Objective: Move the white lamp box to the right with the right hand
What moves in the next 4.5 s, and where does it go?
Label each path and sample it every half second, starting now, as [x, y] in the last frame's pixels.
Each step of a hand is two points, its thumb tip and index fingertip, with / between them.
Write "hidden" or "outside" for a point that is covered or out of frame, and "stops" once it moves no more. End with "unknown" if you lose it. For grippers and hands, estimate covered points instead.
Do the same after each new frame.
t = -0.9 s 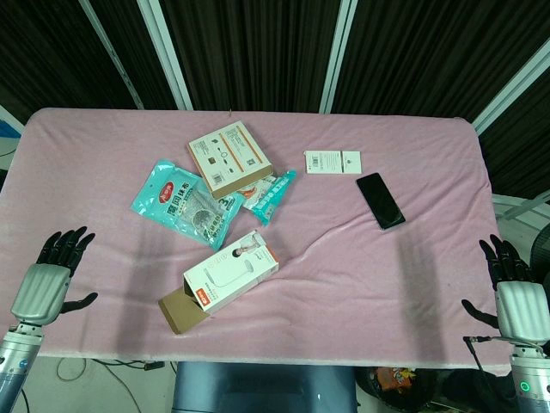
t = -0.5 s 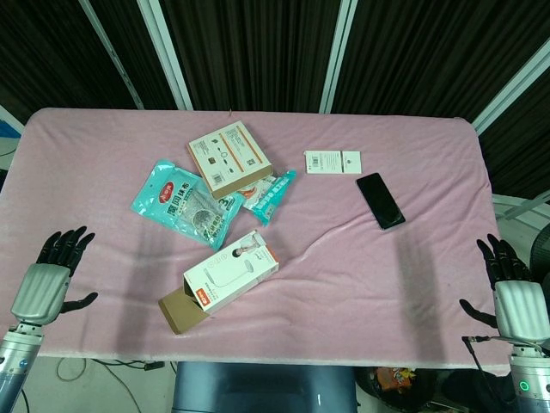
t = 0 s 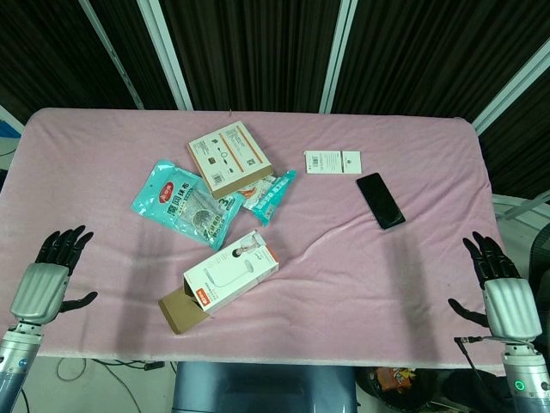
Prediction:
white lamp box: [226, 277] [226, 277] [226, 277] [226, 277] [226, 277] [223, 275] [222, 274] [227, 262] [266, 226] [323, 244]
right robot hand: [449, 299]/[463, 238] [384, 296]/[372, 233] [307, 300]/[270, 250] [265, 296]/[219, 257] [248, 288]/[200, 255] [244, 290]/[194, 260] [242, 290]/[192, 263] [244, 281]/[197, 250] [280, 255]/[253, 201] [341, 282]/[343, 216]

